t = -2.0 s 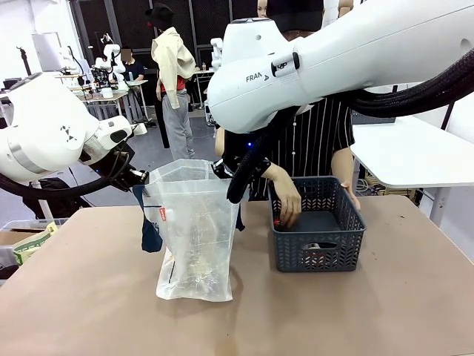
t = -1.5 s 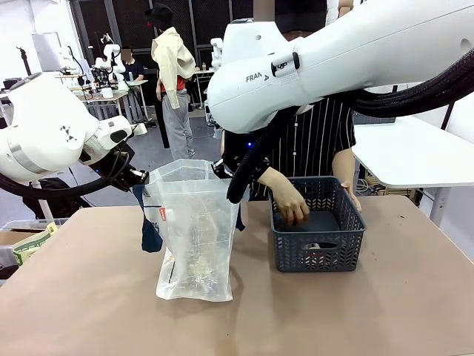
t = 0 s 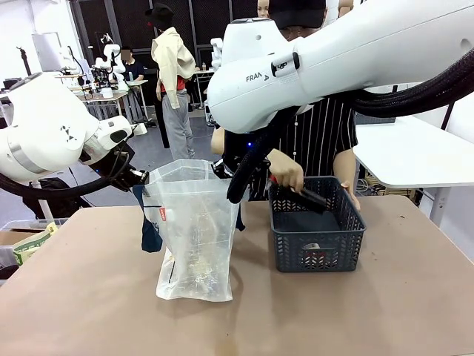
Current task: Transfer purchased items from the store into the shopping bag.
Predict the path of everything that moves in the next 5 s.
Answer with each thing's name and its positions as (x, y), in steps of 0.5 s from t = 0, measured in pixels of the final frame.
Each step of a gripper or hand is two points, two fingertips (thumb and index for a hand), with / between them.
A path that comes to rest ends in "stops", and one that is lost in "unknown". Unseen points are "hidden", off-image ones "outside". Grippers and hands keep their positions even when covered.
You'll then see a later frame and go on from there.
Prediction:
long black item with red tip: (299, 194) (230, 155) (196, 189) (193, 219) hidden hidden hidden hidden hidden hidden hidden
hand on the left: (290, 187)/(298, 192) (229, 147)/(226, 152) (205, 169)/(191, 175) (220, 199)/(212, 207) (280, 224)/(284, 231) (284, 209)/(288, 216) (249, 169)/(246, 176) (223, 140)/(215, 148) (232, 157)/(225, 166) (245, 174)/(241, 188) (271, 179)/(269, 212)
hand on the right: (341, 185)/(360, 210) (341, 185)/(360, 210) (341, 185)/(360, 210) (341, 185)/(360, 210) (341, 185)/(360, 210) (341, 185)/(360, 210) (341, 185)/(360, 210) (341, 185)/(360, 210) (341, 185)/(359, 209) (340, 183)/(356, 206) (331, 172)/(343, 191)

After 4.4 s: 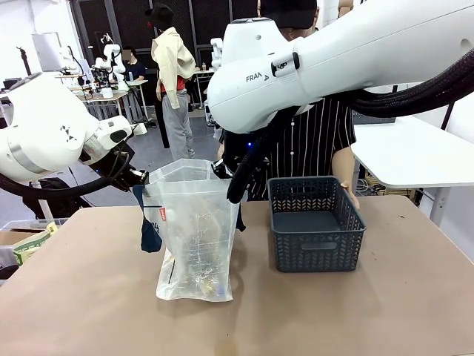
translucent shopping bag with blue handles: (193, 231) (193, 231) (193, 231) (193, 231) (193, 234) (194, 237) (195, 240) stops
dark gray plastic basket: (315, 224) (315, 224) (306, 205) (344, 181) (361, 161) (378, 142) (397, 133) (419, 141) (425, 144) stops
hand on the left: (238, 171)/(233, 181) (270, 182)/(270, 216) (272, 167)/(264, 195) (293, 153)/(294, 168) (318, 141)/(327, 153) (344, 129)/(360, 138) (370, 124)/(391, 132) (396, 128)/(418, 139) (400, 133)/(422, 145) (399, 138)/(419, 151) (400, 142)/(415, 155)
hand on the right: (341, 185)/(358, 208) (334, 175)/(345, 194) (319, 161)/(333, 176) (331, 145)/(343, 151) (339, 134)/(352, 138) (348, 123)/(361, 125) (359, 117)/(372, 120) (377, 120)/(386, 128) (381, 123)/(390, 132) (381, 127)/(391, 135) (381, 129)/(392, 137)
robot's left gripper: (147, 198)/(147, 198) (147, 198)/(147, 198) (147, 198)/(147, 198) (156, 196)/(155, 196) (173, 193)/(172, 193) (185, 188)/(184, 189) (192, 182)/(186, 189) (195, 178)/(190, 184) (199, 177)/(194, 184) (200, 172)/(195, 184) (204, 164)/(201, 180)
robot's right gripper: (240, 196)/(239, 196) (240, 196)/(239, 196) (240, 196)/(239, 196) (234, 195)/(233, 195) (219, 191)/(219, 192) (210, 192)/(210, 192) (204, 194)/(203, 194) (196, 195)/(196, 195) (193, 197)/(193, 197) (191, 199)/(191, 199) (188, 200)/(187, 200)

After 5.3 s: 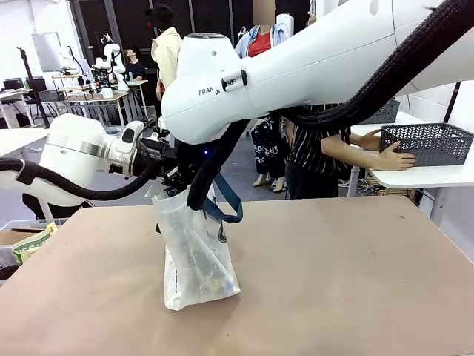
translucent shopping bag with blue handles: (197, 244) (197, 243) (197, 243) (190, 240) (190, 240) (189, 240) (187, 237) (185, 234) (184, 233) (181, 232) (170, 219)
hand on the right: (381, 130)/(392, 137) (381, 131)/(392, 138) (381, 131)/(392, 138) (381, 131)/(392, 138) (381, 131)/(391, 138) (381, 128)/(384, 133) outside outside outside (376, 116)/(382, 123) (374, 117)/(381, 124)
robot's left gripper: (208, 168)/(204, 184) (211, 173)/(202, 187) (212, 179)/(207, 187) (216, 190)/(216, 190) (216, 190)/(215, 190) (214, 190)/(214, 190) (210, 188)/(209, 188) (209, 188)/(208, 188) (207, 186)/(207, 186) (204, 185)/(204, 185) (198, 176)/(198, 177)
robot's right gripper: (191, 201)/(190, 201) (198, 202)/(197, 202) (195, 203)/(194, 203) (187, 204)/(186, 204) (187, 204)/(186, 204) (192, 195)/(182, 198) (209, 185)/(181, 191) (261, 157)/(224, 160) (370, 155)/(327, 156) (418, 181)/(372, 176) (416, 181)/(369, 176)

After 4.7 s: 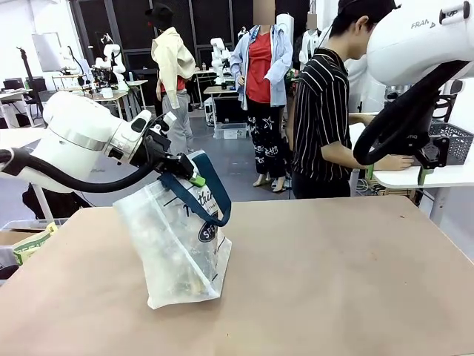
translucent shopping bag with blue handles: (179, 231) (164, 211) (108, 210) (52, 208) (39, 221) (46, 233) (48, 238) (50, 243) stops
robot's left gripper: (203, 183)/(203, 184) (189, 167)/(189, 167) (139, 144)/(138, 144) (72, 144)/(72, 145) (50, 171)/(49, 172) (55, 167)/(44, 169) (66, 130)/(38, 133) (162, 134)/(131, 125) (194, 165)/(168, 155) (196, 160)/(169, 150) (195, 161)/(169, 151)

